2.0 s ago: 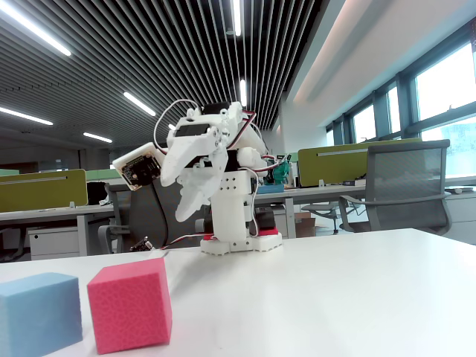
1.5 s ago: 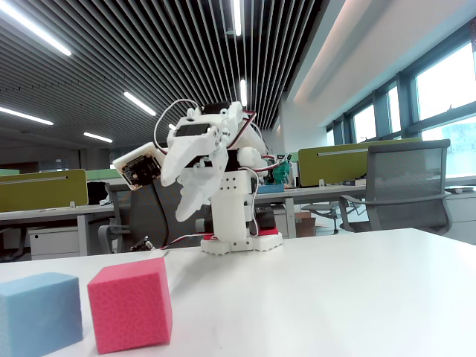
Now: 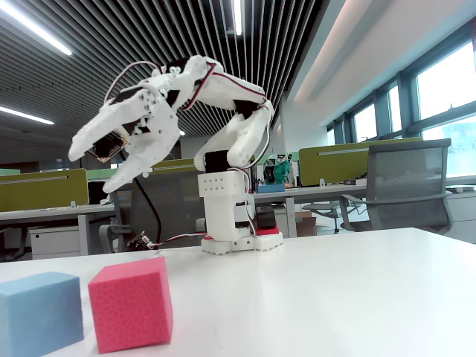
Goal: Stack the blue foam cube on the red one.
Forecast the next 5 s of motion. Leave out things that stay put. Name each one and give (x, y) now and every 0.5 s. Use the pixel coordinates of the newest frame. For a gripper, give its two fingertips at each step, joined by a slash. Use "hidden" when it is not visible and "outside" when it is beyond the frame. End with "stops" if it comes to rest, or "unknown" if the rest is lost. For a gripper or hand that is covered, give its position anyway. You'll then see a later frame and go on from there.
blue foam cube: (36, 316) (36, 316) (36, 316) (36, 316) (37, 316) (39, 314) (35, 223) (100, 150) (118, 170) (113, 234) (118, 239)
white robot gripper: (72, 159)/(106, 191) (12, 148)/(54, 195) (0, 189)/(71, 237) (0, 235)/(80, 275) (0, 263)/(82, 291) (0, 284)/(84, 290) (0, 198)/(80, 214) (66, 127)/(141, 143) (86, 150)/(155, 155) (79, 217)/(149, 212) (85, 225)/(154, 219)

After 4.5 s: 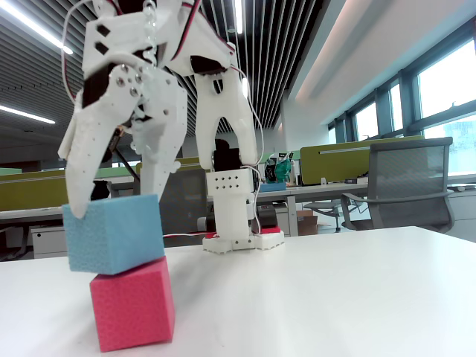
white robot gripper: (79, 217)/(149, 212) (85, 225)/(154, 219) (82, 182)/(158, 197) (111, 73)/(165, 126) (142, 94)/(166, 141) (157, 174)/(172, 204) (161, 188)/(175, 217) (161, 185)/(176, 217) stops

